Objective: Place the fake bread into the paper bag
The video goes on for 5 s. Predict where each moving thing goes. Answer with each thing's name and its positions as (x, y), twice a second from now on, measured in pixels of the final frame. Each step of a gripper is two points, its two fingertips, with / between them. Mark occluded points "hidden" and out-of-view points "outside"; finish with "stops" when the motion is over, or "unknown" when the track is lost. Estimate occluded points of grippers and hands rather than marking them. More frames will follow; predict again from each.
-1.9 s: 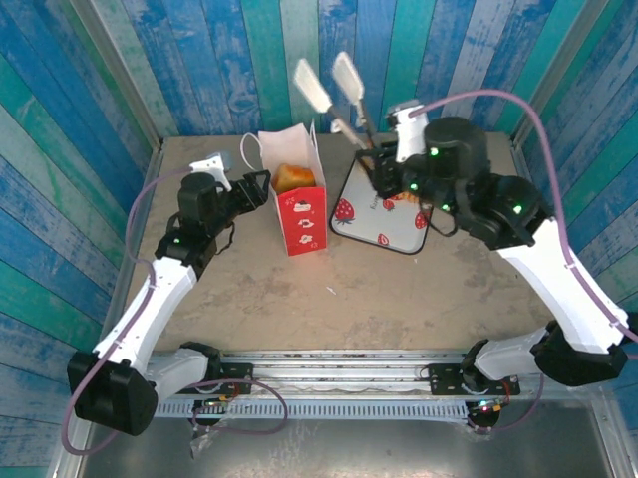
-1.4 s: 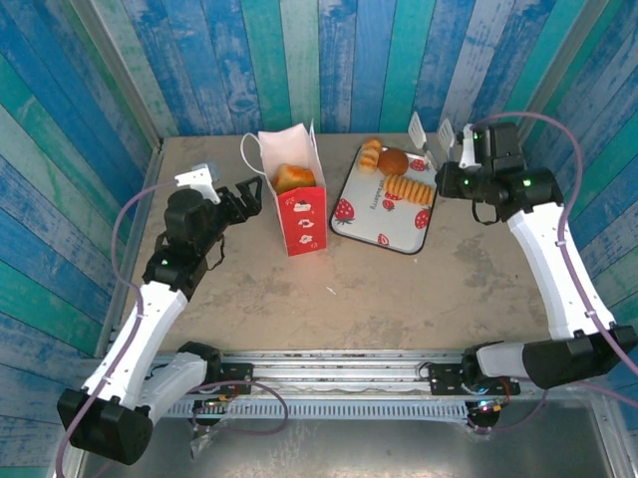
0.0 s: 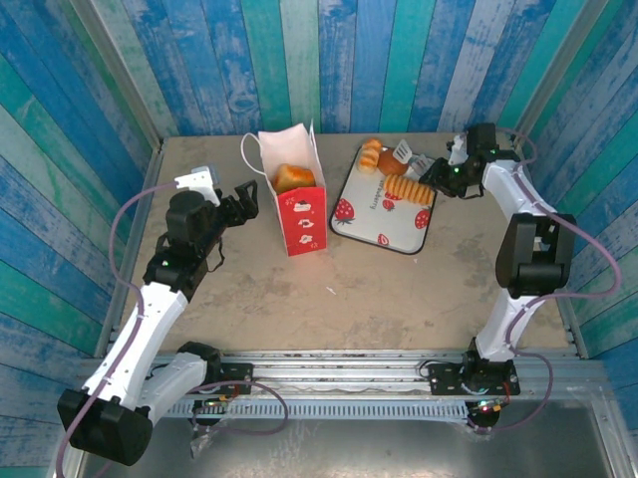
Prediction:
metal tongs with white tips: (419, 166) (416, 168) (416, 168) (417, 168) (421, 167) (435, 146) (426, 124) (365, 125) (315, 143) (316, 155) (318, 168)
round brown bun: (393, 162) (392, 162) (392, 162) (392, 161) (397, 159) (411, 129) (395, 93) (319, 88) (265, 110) (272, 128) (281, 147)
robot's left gripper: (222, 190)/(254, 183) (222, 191)/(255, 184) (222, 192)/(255, 185) (222, 192)/(255, 185) (221, 193)/(254, 185) (223, 187)/(255, 179) (243, 183)/(270, 172) (258, 179)/(277, 167) (261, 178)/(277, 168) (261, 186)/(275, 178) (260, 187)/(272, 181)
robot's right gripper: (421, 181)/(430, 186) (418, 182)/(427, 187) (417, 182)/(426, 187) (418, 183)/(424, 187) (422, 183)/(428, 187) (435, 166)/(441, 170) (428, 158)/(435, 160) (374, 162)/(381, 161) (331, 177)/(337, 175) (327, 183)/(334, 182) (330, 199)/(337, 198)

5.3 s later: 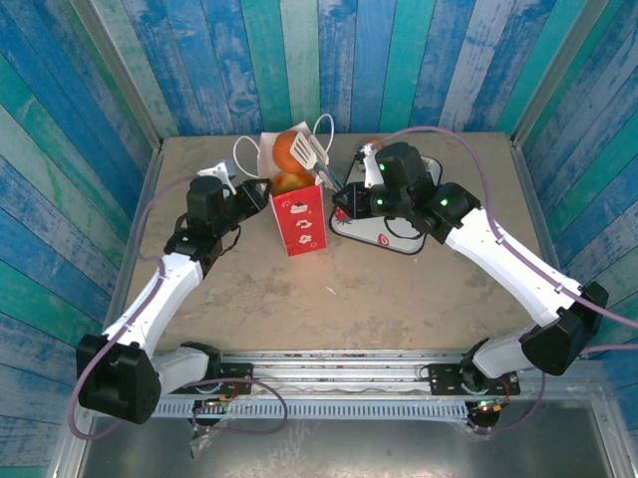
metal tongs with white tips: (324, 170) (325, 172) (323, 167) (325, 165) (321, 130) (407, 82) (429, 141) (402, 160) (383, 165) stops
robot's left gripper: (258, 189)/(270, 182) (255, 188)/(268, 181) (254, 188)/(267, 180) (254, 188)/(267, 180) (243, 173)/(266, 163) (226, 173)/(256, 163) (206, 184)/(238, 174) (206, 187)/(237, 176) stops
robot's right gripper: (334, 199)/(342, 198) (336, 200)/(344, 199) (334, 195)/(345, 193) (335, 193)/(347, 191) (334, 162)/(345, 160) (405, 116)/(416, 118) (426, 162)/(437, 166) (400, 185)/(410, 189) (386, 182)/(397, 185) (381, 181)/(393, 184) (382, 182)/(389, 184)

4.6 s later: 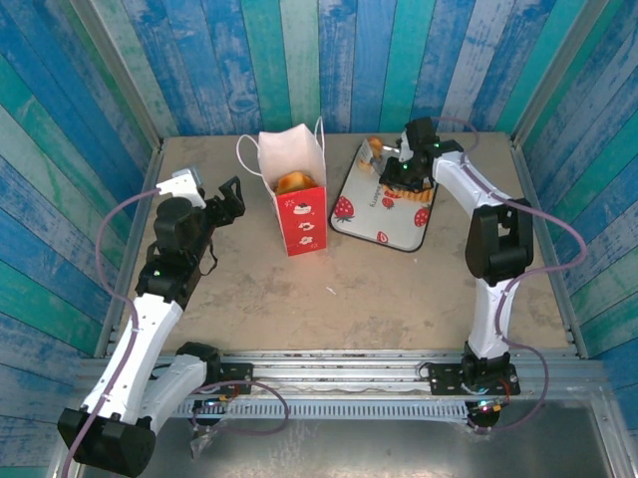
metal tongs with white tips: (380, 163) (382, 163) (387, 158) (392, 139) (374, 132) (338, 141) (314, 165) (318, 184) (320, 189) (321, 189) (322, 158)
small croissant: (370, 154) (370, 153) (374, 147) (375, 114) (346, 94) (301, 98) (280, 131) (290, 158) (289, 174) (286, 188) (283, 192)
robot's left gripper: (204, 189)/(237, 179) (204, 190)/(237, 180) (204, 190)/(237, 180) (211, 186)/(244, 176) (237, 182)/(265, 174) (257, 181)/(276, 172) (259, 179)/(271, 173) (258, 183)/(269, 178) (258, 182)/(267, 178) (258, 182)/(267, 178) (249, 180)/(268, 172)
robot's right gripper: (381, 181)/(392, 184) (382, 182)/(390, 184) (388, 177)/(396, 179) (396, 164)/(404, 165) (388, 161)/(397, 160) (350, 179)/(358, 175) (329, 197)/(338, 193) (335, 212)/(343, 209) (338, 218)/(346, 214) (337, 216)/(349, 211) (336, 193)/(349, 187)

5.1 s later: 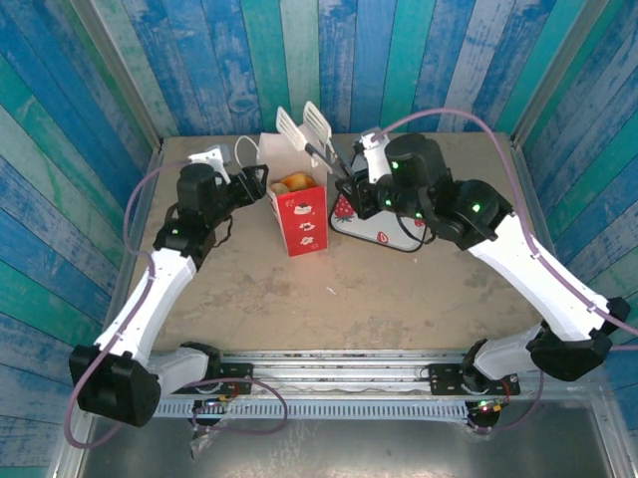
metal tongs with white tips: (322, 152) (400, 147) (426, 168) (417, 185) (414, 186) (414, 186) (414, 187) (413, 185) (414, 179) (410, 153) (394, 121)
long ridged bread: hidden (409, 188) (409, 188) (409, 188) (409, 188) (409, 188) (408, 187) (408, 185) (409, 179) (398, 144) (369, 98)
robot's left gripper: (244, 176)/(266, 168) (197, 176)/(233, 168) (196, 189)/(234, 183) (202, 186)/(240, 182) (197, 180)/(235, 175) (195, 176)/(234, 170) (193, 172)/(232, 167) (192, 170)/(231, 164) (191, 170)/(231, 164) (193, 172)/(231, 165) (215, 178)/(244, 169)
robot's right gripper: (337, 185)/(350, 179) (415, 148)/(427, 145) (438, 197)/(449, 196) (430, 199)/(439, 195) (431, 198)/(441, 191) (435, 196)/(445, 188) (434, 197)/(445, 189) (433, 200)/(442, 192) (433, 195)/(441, 189) (433, 175)/(442, 170) (416, 151)/(426, 147)

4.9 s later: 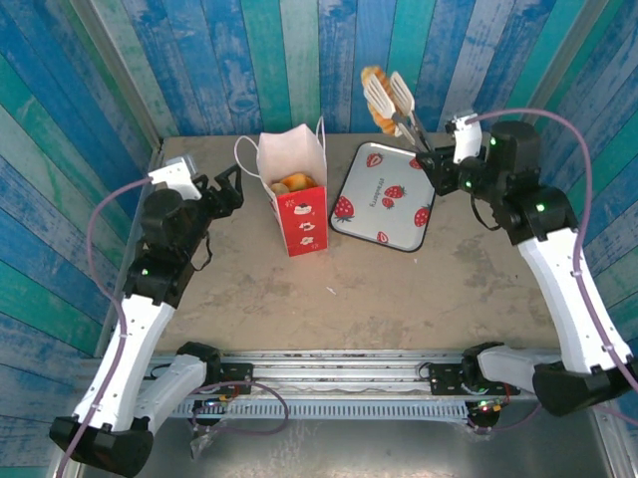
metal tongs with white tips: (405, 122) (352, 117) (304, 137) (307, 149) (311, 165) (315, 171) (316, 171) (317, 171) (322, 157) (371, 160) (400, 203)
long ridged bread: (382, 101) (318, 88) (268, 110) (279, 129) (290, 150) (296, 156) (294, 162) (289, 172) (286, 177) stops
robot's left gripper: (208, 176)/(238, 168) (245, 180)/(267, 168) (254, 178)/(272, 166) (253, 183)/(268, 174) (251, 184)/(264, 177) (251, 184)/(263, 178) (251, 184)/(263, 178) (251, 184)/(263, 178) (250, 183)/(266, 175) (207, 169)/(240, 161) (186, 218)/(219, 206)
robot's right gripper: (419, 156)/(429, 152) (372, 159)/(381, 153) (326, 173)/(335, 167) (322, 181)/(332, 177) (327, 195)/(337, 191) (331, 198)/(341, 194) (332, 199)/(342, 195) (330, 199)/(342, 194) (329, 188)/(341, 183) (390, 179)/(403, 175) (402, 247)/(415, 246)

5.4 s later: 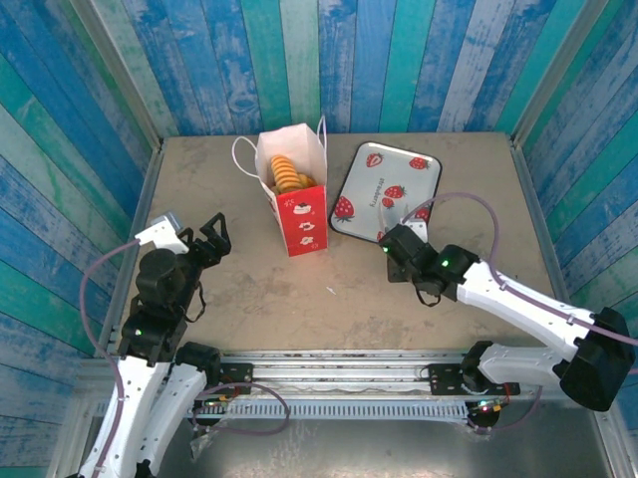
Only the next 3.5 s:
metal tongs with white tips: (399, 244) (402, 265) (400, 274) stops
robot's left gripper: (192, 229)/(222, 215) (195, 231)/(224, 218) (197, 230)/(225, 217) (196, 228)/(225, 215) (195, 222)/(225, 207) (178, 229)/(213, 215) (179, 242)/(212, 229) (197, 224)/(230, 218)
robot's right gripper: (396, 259)/(409, 259) (400, 281)/(413, 281) (396, 297)/(412, 296) (389, 275)/(418, 274) (432, 221)/(473, 225) (460, 233)/(498, 243) (444, 220)/(480, 223) (437, 215)/(473, 216)

